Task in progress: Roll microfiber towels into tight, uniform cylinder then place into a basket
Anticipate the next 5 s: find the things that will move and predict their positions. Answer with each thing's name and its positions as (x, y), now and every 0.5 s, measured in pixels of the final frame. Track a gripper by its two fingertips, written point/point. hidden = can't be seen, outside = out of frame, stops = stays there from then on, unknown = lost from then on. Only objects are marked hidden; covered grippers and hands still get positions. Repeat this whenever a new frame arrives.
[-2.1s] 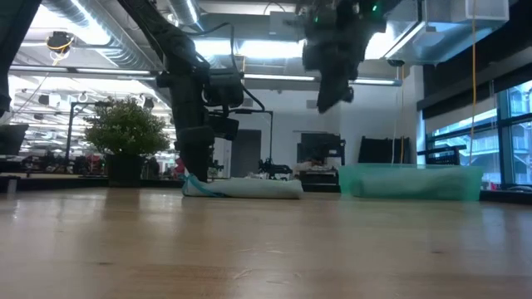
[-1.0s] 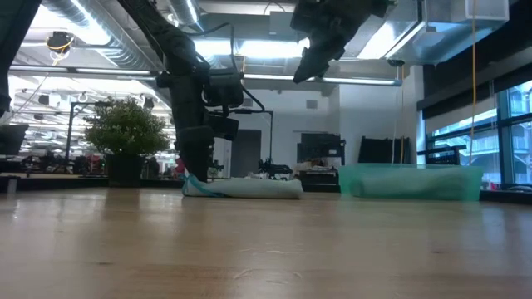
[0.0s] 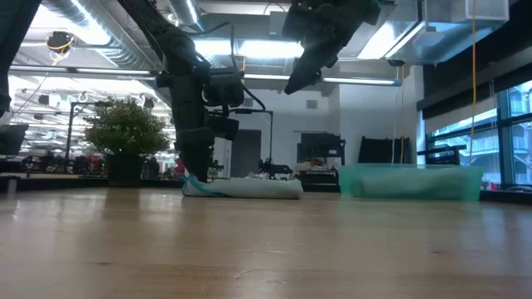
robot's right gripper: (291, 81)/(286, 92) (291, 82)/(286, 92) (288, 79)/(283, 90) (284, 75)/(279, 86) (273, 106)/(269, 122) (261, 153)/(259, 160) (255, 178)/(252, 180) (249, 198)/(247, 196) (249, 203)/(247, 201) stops

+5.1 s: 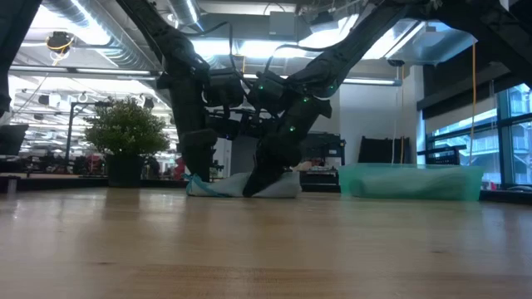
rolled white towel with teal trim: (244, 185) (245, 185) (245, 185) (245, 181) (244, 164) (286, 154) (340, 146) (385, 145) (397, 168) (399, 180) (399, 181)
robot's left gripper: (205, 195)/(205, 195) (218, 192)/(219, 192) (217, 191)/(219, 192) (219, 157)/(221, 155) (203, 102)/(205, 100) (186, 79)/(188, 76) (186, 78)/(188, 76) (189, 77)/(191, 74) stops
robot's right gripper: (248, 202)/(248, 202) (249, 202)/(248, 202) (248, 202)/(248, 202) (249, 203)/(249, 203) (246, 183)/(246, 183) (270, 134)/(269, 134) (323, 120)/(323, 120) (383, 148)/(383, 147) (394, 172)/(392, 171) (395, 183)/(393, 182) (390, 182)/(386, 178)

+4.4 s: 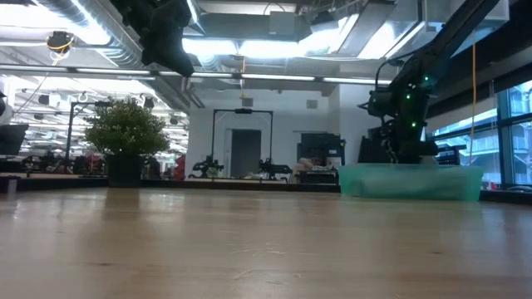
robot's left gripper: (190, 75)/(192, 73) (190, 75)/(192, 73) (190, 75)/(192, 73) (189, 76)/(191, 73) (188, 63)/(188, 63) (147, 26)/(147, 26) (138, 30)/(138, 30) (136, 54)/(136, 54) (133, 49)/(132, 49) (135, 62)/(135, 61) (135, 61)/(135, 61)
robot's right gripper: (396, 183)/(394, 182) (392, 182)/(388, 179) (390, 178)/(388, 172) (379, 159)/(379, 155) (330, 94)/(330, 94) (343, 40)/(343, 40) (364, 28)/(364, 29) (389, 40)/(388, 40) (402, 71)/(402, 72) (399, 74)/(398, 75) (398, 75)/(398, 75)

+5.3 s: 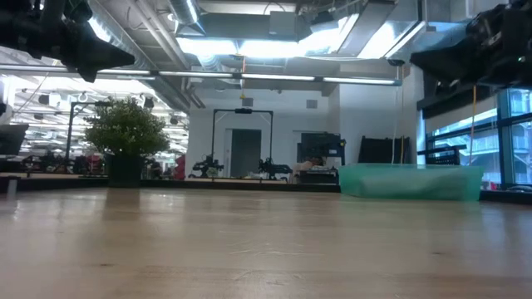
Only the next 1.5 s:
robot's right gripper: (407, 61)/(407, 62) (412, 48)/(412, 49) stops

